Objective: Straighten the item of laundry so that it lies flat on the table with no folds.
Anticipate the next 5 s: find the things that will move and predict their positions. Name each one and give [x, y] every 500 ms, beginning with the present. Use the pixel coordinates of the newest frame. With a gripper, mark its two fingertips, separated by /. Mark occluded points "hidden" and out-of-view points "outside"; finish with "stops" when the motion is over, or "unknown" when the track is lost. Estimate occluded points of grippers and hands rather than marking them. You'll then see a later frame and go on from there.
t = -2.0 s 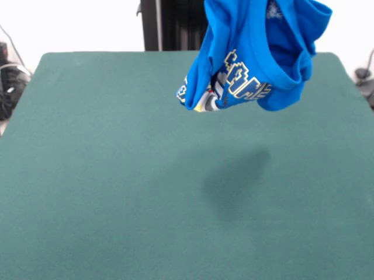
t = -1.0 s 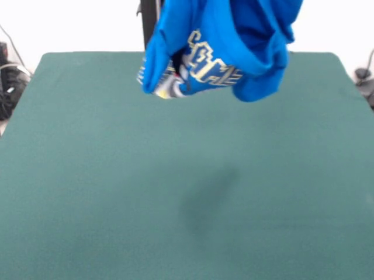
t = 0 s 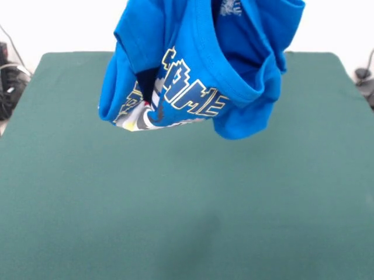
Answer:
blue printed T-shirt: [205, 55] [214, 60] [226, 63] [231, 73] [276, 100] [276, 132] [283, 123] [202, 132] [99, 142] [139, 153] [203, 155]
gripper: outside outside outside outside [287, 8]/[287, 8] [293, 61]/[293, 61] [296, 63]/[296, 63] [196, 59]/[196, 59] [99, 84]/[99, 84] [147, 95]/[147, 95] [220, 90]/[220, 90]

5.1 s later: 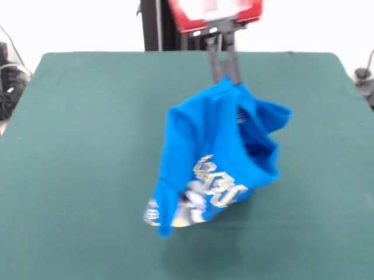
blue printed T-shirt: [216, 155] [259, 128] [223, 172] [221, 191] stops
gripper: [238, 84]/[238, 84] [272, 45]/[272, 45] [262, 13]/[223, 16] [260, 5]/[221, 9] [254, 10]/[216, 13] [233, 41]/[198, 42] [236, 73]/[205, 73] [255, 93]/[227, 93] [267, 112]/[242, 112] [250, 112]/[224, 110] [233, 105]/[206, 101]

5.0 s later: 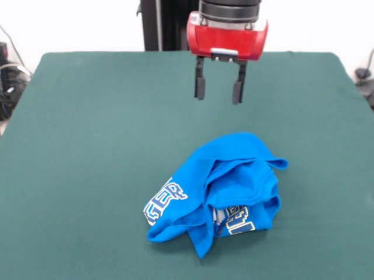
blue printed T-shirt: [221, 191] [221, 191] [221, 191] [221, 191] [221, 191] [221, 191] [220, 191] [220, 191] [218, 190] [217, 190] [215, 173]
gripper: [233, 105]/[206, 101] [234, 111]/[204, 107] [233, 123]/[202, 119] [235, 142]/[206, 138] [246, 154]/[220, 151] [258, 159]/[232, 156] [258, 165]/[232, 162] [253, 167]/[228, 163] [233, 165]/[233, 165] [230, 165]/[230, 165] [227, 134]/[227, 134]

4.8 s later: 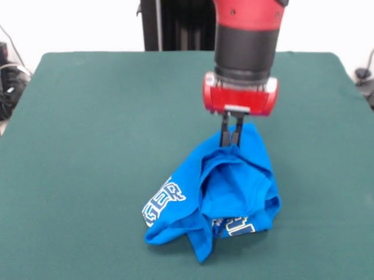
blue printed T-shirt: [217, 190] [210, 147] [184, 115] [180, 106] [182, 148] [183, 174] stops
gripper: [230, 151]/[230, 151] [211, 86]/[211, 86] [192, 47]/[192, 47] [188, 32]/[188, 32] [188, 35]/[158, 30] [184, 35]/[154, 30] [190, 47]/[160, 42] [198, 79]/[171, 74] [201, 109]/[176, 104] [179, 124]/[157, 119] [147, 134]/[124, 128]

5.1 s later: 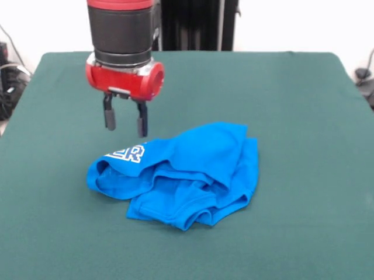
blue printed T-shirt: [183, 174] [183, 174] [183, 174] [183, 174] [183, 174] [183, 173] [183, 172] [178, 161] [157, 145] [146, 133] [142, 123]
gripper: [142, 136]/[120, 130] [137, 157]/[114, 151] [165, 173]/[141, 168] [170, 177]/[147, 171] [172, 177]/[149, 172] [160, 175]/[160, 175] [159, 169]/[159, 169] [149, 131]/[149, 131] [141, 103]/[141, 103] [137, 90]/[137, 90] [134, 80]/[134, 80]

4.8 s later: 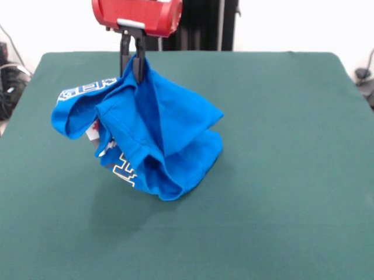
blue printed T-shirt: [143, 127] [141, 118] [143, 110] [147, 105] [147, 145] [146, 174] stops
gripper: [135, 83]/[135, 83] [133, 73]/[133, 73] [136, 65]/[136, 65] [142, 57]/[142, 57] [159, 44]/[128, 38] [154, 31]/[121, 25] [156, 42]/[124, 36] [165, 87]/[137, 81] [177, 118]/[151, 113] [206, 145]/[179, 140] [232, 156]/[202, 151]

